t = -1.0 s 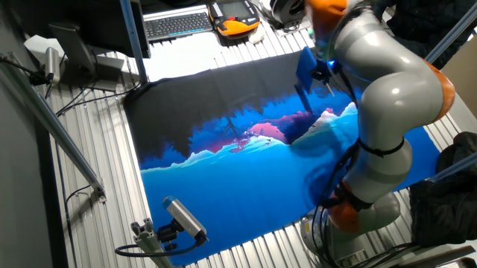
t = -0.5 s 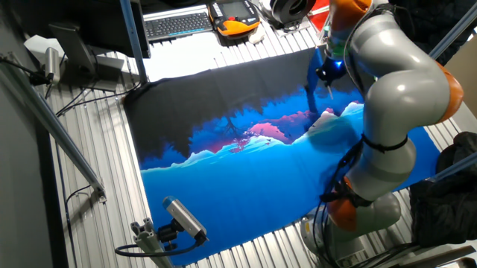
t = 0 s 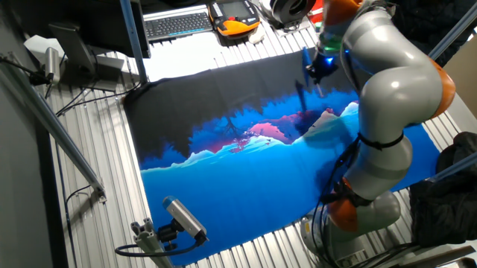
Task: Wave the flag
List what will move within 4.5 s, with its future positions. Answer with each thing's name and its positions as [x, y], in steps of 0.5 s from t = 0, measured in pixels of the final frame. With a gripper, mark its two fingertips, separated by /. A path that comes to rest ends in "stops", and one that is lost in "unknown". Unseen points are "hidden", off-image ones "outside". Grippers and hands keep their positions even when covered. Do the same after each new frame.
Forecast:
small blue flag: [309, 69] [292, 71] [275, 74] [264, 80] [258, 87] [254, 107] stops
gripper: [314, 83]/[315, 82] [303, 82]/[304, 82] [293, 84]/[294, 83] [283, 89]/[284, 89] [281, 91]/[282, 90] [279, 92]/[282, 90] [279, 91]/[283, 90] [281, 90]/[281, 90] stops

